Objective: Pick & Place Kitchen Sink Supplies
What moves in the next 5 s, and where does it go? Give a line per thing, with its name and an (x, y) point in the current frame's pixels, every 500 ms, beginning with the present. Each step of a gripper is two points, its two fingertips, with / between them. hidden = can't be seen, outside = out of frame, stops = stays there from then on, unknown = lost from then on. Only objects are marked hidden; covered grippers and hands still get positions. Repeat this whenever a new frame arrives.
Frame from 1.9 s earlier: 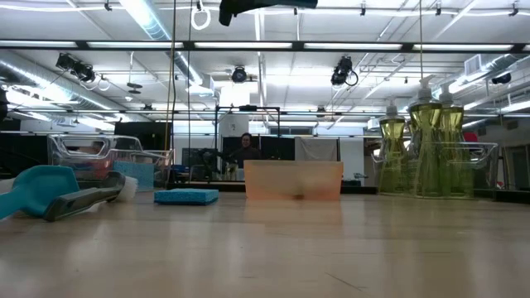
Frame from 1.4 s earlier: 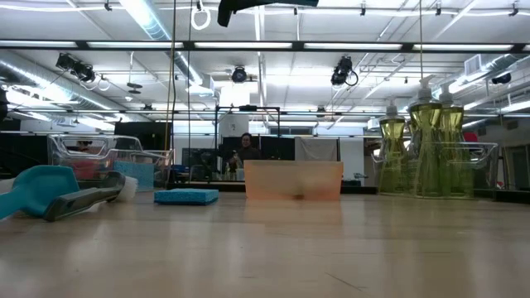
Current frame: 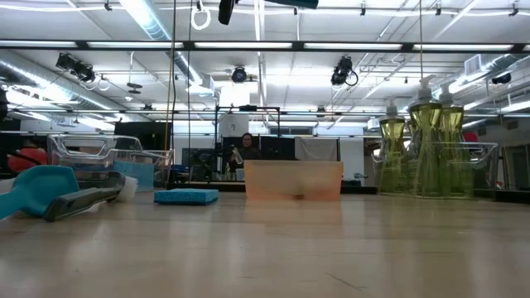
blue sponge: (287, 0) (282, 2) (250, 44) (188, 70) (155, 84) (136, 91) (124, 111) (117, 127) (116, 133) (115, 139) (113, 154)
robot's left gripper: outside outside (248, 37)/(249, 36) (185, 64)/(186, 63) (150, 78)/(151, 78) (131, 82)/(132, 82) (125, 88)/(126, 88) (105, 123)/(106, 124) (109, 132)/(111, 132) (111, 132)/(113, 133) (98, 130)/(116, 137)

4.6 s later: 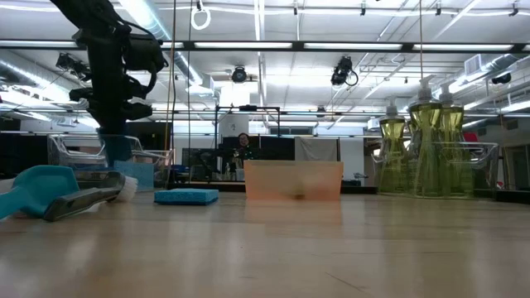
blue sponge: (115, 141) (112, 157) (110, 171) stops
robot's left gripper: (111, 132)/(115, 134) (99, 131)/(118, 138) (105, 137)/(125, 140) (114, 137)/(134, 138) (167, 100)/(184, 93) (186, 102)/(199, 91) (187, 124)/(194, 113) (188, 155)/(193, 150) (189, 165)/(189, 162) (199, 165)/(199, 159) (196, 178)/(193, 172)
robot's right gripper: outside outside outside outside outside outside/(321, 3) outside/(306, 6) outside/(304, 9) outside/(304, 9) (301, 2)/(306, 17) (301, 3)/(306, 17)

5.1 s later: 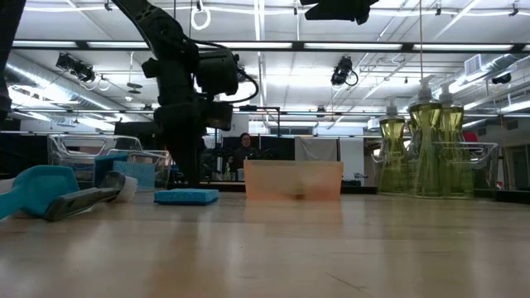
blue sponge: (186, 196) (186, 196) (184, 196) (181, 190) (211, 142) (233, 97) (219, 85) (182, 95) (145, 106) (133, 116) (128, 125)
robot's left gripper: (195, 181)/(192, 176) (192, 184)/(189, 180) (188, 192)/(186, 189) (184, 189)/(184, 189) (210, 146)/(210, 146) (236, 98)/(236, 98) (214, 79)/(214, 79) (175, 87)/(175, 87) (138, 92)/(138, 92) (122, 106)/(122, 106) (120, 105)/(120, 105)
robot's right gripper: (301, 3)/(306, 17) (303, 8)/(308, 20) (303, 9)/(307, 21) (303, 10)/(308, 22) (300, 8)/(306, 20) (297, 4)/(304, 17) (297, 13)/(305, 26) (297, 18)/(306, 30) (297, 23)/(307, 35) stops

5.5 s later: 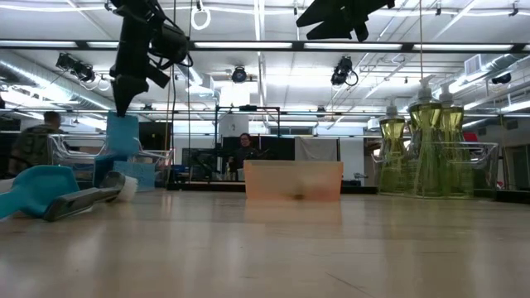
blue sponge: (123, 134) (119, 154) (117, 166) stops
robot's left gripper: (118, 107)/(118, 108) (115, 104)/(119, 110) (119, 107)/(127, 109) (139, 86)/(147, 82) (167, 61)/(159, 48) (154, 33)/(125, 13) (149, 53)/(112, 32) (140, 101)/(96, 84) (96, 149)/(52, 132) (102, 170)/(58, 158) (133, 172)/(89, 164)

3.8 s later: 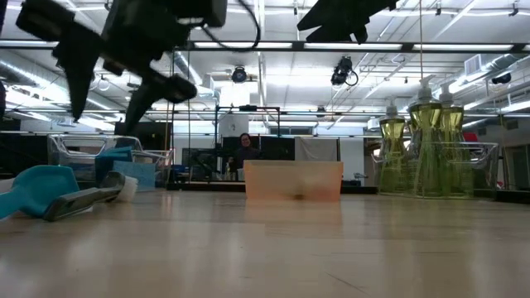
gray dish brush with white bristles: (92, 196) (92, 196) (92, 196) (92, 196) (92, 196) (92, 196) (102, 184) (118, 165) (134, 145) (145, 126) (155, 107)
robot's left gripper: (127, 125)/(82, 108) (88, 167)/(45, 153) (118, 172)/(73, 161) (139, 173)/(94, 167) (131, 184)/(85, 179) (128, 191)/(88, 187) (112, 192)/(92, 190) (102, 193)/(98, 193) (126, 164)/(122, 163) (135, 122)/(131, 121) (138, 106)/(135, 105)

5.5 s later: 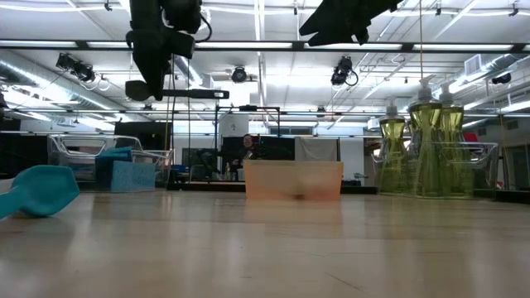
gray dish brush with white bristles: (176, 93) (150, 102) (178, 92) (231, 40) (246, 12) (249, 7) (250, 7) (250, 8) (251, 9) (254, 13) (267, 31)
robot's left gripper: (156, 94)/(156, 93) (137, 100)/(139, 99) (153, 98)/(154, 98) (236, 42)/(237, 40) (255, 12)/(255, 9) (262, 3)/(262, 0) (265, 4)/outside (265, 6)/(265, 1) (265, 9)/(266, 4) (265, 12)/(265, 6) (261, 30)/(266, 7)
robot's right gripper: (301, 34)/(309, 44) (300, 34)/(309, 44) (300, 34)/(309, 44) (296, 30)/(305, 46) outside/(292, 2) outside outside outside outside outside outside

